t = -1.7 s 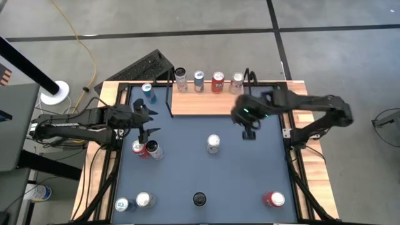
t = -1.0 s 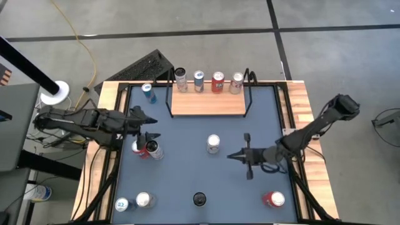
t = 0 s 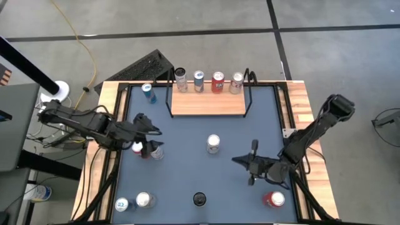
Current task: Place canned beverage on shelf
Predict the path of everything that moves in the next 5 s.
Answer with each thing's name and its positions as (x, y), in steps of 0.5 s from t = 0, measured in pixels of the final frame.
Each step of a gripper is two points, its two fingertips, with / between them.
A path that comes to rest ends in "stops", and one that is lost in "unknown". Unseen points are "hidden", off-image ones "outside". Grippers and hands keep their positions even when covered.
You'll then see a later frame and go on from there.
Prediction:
silver can with black top: (154, 150) (154, 150) (154, 150) (154, 150) (154, 150) (154, 150) (155, 148) (156, 144) (176, 120) (184, 100) (187, 96)
robot's left gripper: (160, 130)/(163, 143) (169, 130)/(174, 144) (159, 135)/(165, 147) (152, 134)/(158, 147) (151, 138)/(156, 151) (153, 141)/(158, 154) (154, 142)/(159, 153) (160, 139)/(163, 149) (175, 111)/(178, 122) (178, 84)/(182, 94) (188, 85)/(192, 94)

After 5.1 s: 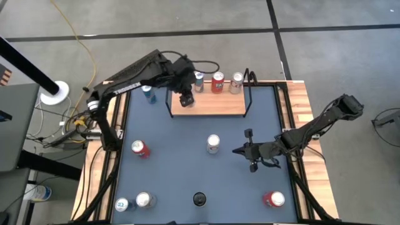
robot's left gripper: (187, 85)/(191, 95) (185, 87)/(189, 96) (184, 86)/(189, 93) (184, 87)/(190, 96) (183, 81)/(190, 91) (193, 83)/(199, 93) (199, 92)/(200, 92) (195, 94)/(195, 94) (192, 90)/(192, 90) (187, 91)/(187, 91) (182, 93)/(182, 93)

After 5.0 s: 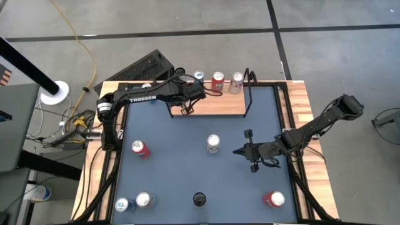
robot's left gripper: (182, 93)/(182, 93) (178, 92)/(178, 92) (173, 88)/(173, 88) (171, 85)/(171, 85) (171, 82)/(171, 82) (171, 79)/(171, 79) (177, 86)/(177, 86) (195, 86)/(195, 86) (194, 80)/(194, 80) (193, 82)/(193, 82) (189, 83)/(189, 83)

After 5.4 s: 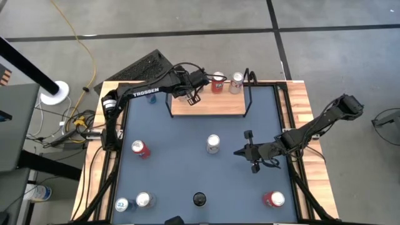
slim blue can: (149, 93) (149, 93) (149, 93) (149, 93) (149, 93) (149, 93) (149, 93) (149, 93) (149, 93) (143, 90) (158, 71)
robot's left gripper: (188, 83)/(188, 83) (189, 83)/(189, 83) (176, 76)/(176, 76) (142, 79)/(142, 79) (149, 83)/(151, 83) (143, 81)/(153, 85) (140, 81)/(154, 86) (142, 85)/(155, 90) (144, 87)/(153, 90) (139, 83)/(148, 86) (147, 63)/(157, 68)

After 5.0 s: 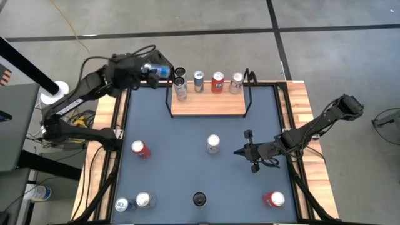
slim blue can: (156, 69) (195, 87) (201, 93) (198, 97) stops
robot's left gripper: (146, 64)/(155, 68) (188, 78)/(194, 84) (198, 86)/(204, 93) (194, 88)/(200, 96) (196, 91)/(201, 98) (196, 91)/(203, 101) (201, 82)/(209, 93) (196, 69)/(205, 81) (172, 63)/(182, 75) (140, 73)/(152, 82) (164, 99)/(169, 112)
robot's right gripper: (234, 153)/(234, 153) (234, 153)/(234, 153) (234, 153)/(234, 153) (234, 153)/(234, 153) (234, 153)/(234, 153) (234, 153)/(234, 153) (234, 153)/(234, 153) (231, 152)/(231, 152) (218, 146)/(218, 146) (210, 128)/(210, 128) (205, 127)/(205, 127)

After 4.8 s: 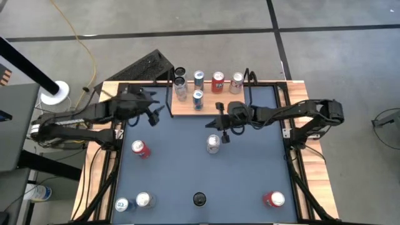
slim blue can: (198, 100) (198, 100) (198, 100) (198, 100) (198, 100) (198, 100) (198, 100) (198, 99) (198, 96) (198, 93) (199, 91)
robot's left gripper: (157, 92)/(165, 104) (166, 108)/(168, 123) stops
robot's right gripper: (205, 126)/(205, 126) (203, 126)/(203, 126) (196, 115)/(196, 115) (196, 109)/(196, 109) (196, 106)/(196, 106) (197, 107)/(197, 107) (197, 105)/(197, 105) (198, 102)/(198, 102) (197, 100)/(197, 100) (197, 98)/(197, 98) (198, 96)/(198, 96)

